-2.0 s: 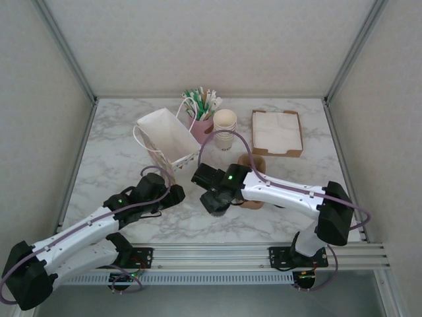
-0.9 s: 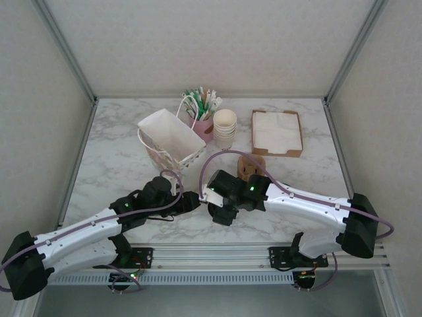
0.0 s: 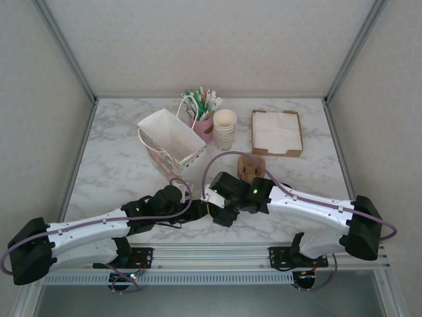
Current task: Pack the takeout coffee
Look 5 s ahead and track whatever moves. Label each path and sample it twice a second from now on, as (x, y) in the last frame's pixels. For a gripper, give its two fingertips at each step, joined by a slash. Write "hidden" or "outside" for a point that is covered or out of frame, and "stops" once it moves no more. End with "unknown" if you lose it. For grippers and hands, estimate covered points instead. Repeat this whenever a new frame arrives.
robot's left gripper: (203, 212)/(209, 210) (204, 210)/(211, 208) (205, 208)/(212, 206) (206, 208)/(212, 206) (203, 203)/(212, 202) (203, 204)/(212, 203) (203, 206)/(213, 205) (202, 207)/(212, 206) (192, 197)/(203, 197) (171, 190)/(182, 190) (168, 192)/(179, 191)
robot's right gripper: (218, 217)/(224, 198) (218, 217)/(224, 198) (218, 217)/(225, 198) (218, 216)/(225, 197) (217, 213)/(226, 196) (218, 211)/(229, 194) (218, 209)/(232, 190) (219, 204)/(234, 187) (234, 173)/(249, 169) (247, 176)/(259, 176) (247, 174)/(256, 175)

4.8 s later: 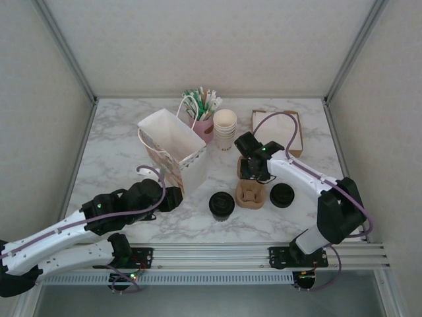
brown pulp cup carrier: (251, 182) (251, 182) (251, 182) (251, 181) (251, 174) (244, 156) (219, 133) (189, 115) (171, 116) (169, 125) (173, 134)
robot's left gripper: (169, 192)/(180, 191) (168, 192)/(179, 191) (168, 192)/(179, 191) (169, 192)/(180, 191) (166, 191)/(178, 190) (141, 160)/(155, 161) (112, 128)/(127, 124) (119, 116)/(129, 108) (132, 119)/(141, 112) (129, 122)/(138, 116) (129, 125)/(138, 119)
robot's right gripper: (247, 174)/(257, 175) (246, 174)/(256, 175) (248, 177)/(257, 178) (249, 176)/(256, 177) (251, 174)/(258, 176) (244, 154)/(253, 154) (221, 131)/(230, 128) (187, 116)/(195, 112) (164, 118)/(171, 113) (166, 127)/(173, 121) (169, 133)/(176, 128)

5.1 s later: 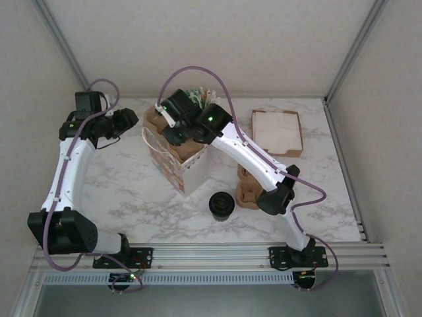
patterned paper bag: (176, 153) (177, 155) (178, 160) (179, 163) (178, 163) (176, 163) (175, 163) (175, 163) stops
brown pulp cup carrier: (174, 136) (175, 141) (176, 147) (177, 152) (177, 156) (176, 160) (176, 163) (176, 166) stops
robot's right gripper: (170, 134)/(177, 129) (172, 139)/(179, 134) (171, 145)/(177, 140) (175, 150)/(181, 144) (176, 153)/(182, 148) (174, 158)/(181, 152) (171, 159)/(180, 152) (170, 159)/(181, 150) (168, 154)/(179, 145) (168, 151)/(180, 142) (168, 148)/(181, 139)

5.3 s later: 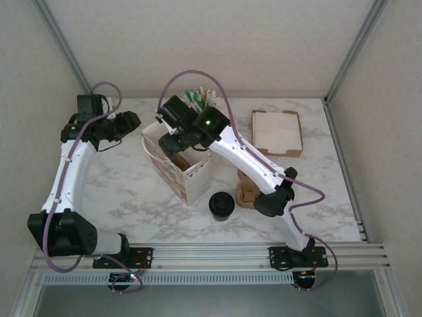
robot's right gripper: (168, 146)/(182, 137) (183, 140)/(201, 129) (216, 176)/(238, 158) (227, 215)/(229, 188) (225, 214)/(226, 189) (221, 213)/(222, 188) (220, 214)/(222, 192) stops

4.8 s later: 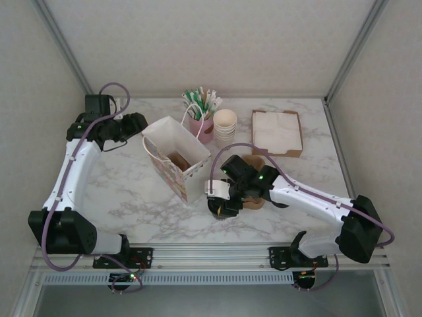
patterned paper bag: (177, 160) (177, 160) (177, 160) (177, 160) (183, 168) (189, 174) (194, 181) (199, 187) stops
brown pulp cup carrier: (177, 168) (177, 168) (177, 168) (177, 168) (184, 176) (190, 183) (195, 189) (200, 196) stops
black lidded coffee cup: (220, 205) (222, 203) (220, 195) (214, 174) (197, 150) (193, 151) (192, 159) (192, 166) (191, 171) (190, 174) (191, 177)
robot's left gripper: (138, 130)/(149, 125) (132, 129)/(143, 123) (137, 127)/(147, 120) (152, 140)/(162, 133) (155, 158)/(165, 151) (159, 173)/(170, 166) (164, 180)/(174, 174) (158, 180)/(169, 173) (153, 176)/(165, 169) stops
robot's right gripper: (220, 211)/(221, 194) (222, 209)/(223, 192) (224, 202)/(227, 184) (220, 182)/(226, 161) (200, 154)/(209, 136) (190, 150)/(201, 134) (193, 165)/(201, 148) (190, 173)/(197, 156) (189, 175)/(197, 160) (189, 178)/(197, 163) (188, 181)/(196, 166)

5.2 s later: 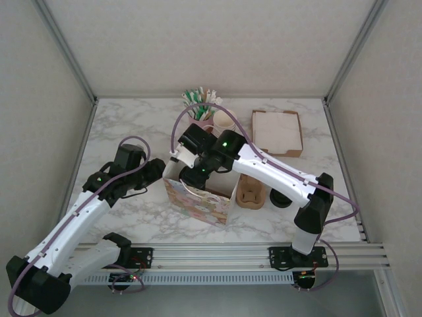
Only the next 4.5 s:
black lidded coffee cup: (191, 178) (192, 182) (191, 184) (191, 185) (191, 186) (191, 186) (189, 188) stops
robot's left gripper: (152, 175)/(164, 168) (151, 175)/(163, 168) (146, 180)/(158, 173) (145, 189)/(156, 182) (146, 192)/(157, 185) stops
robot's right gripper: (188, 182)/(197, 168) (190, 188)/(199, 175) (189, 189)/(198, 176) (189, 191)/(198, 178) (188, 191)/(196, 178) (186, 192)/(194, 179) (185, 194)/(193, 181) stops

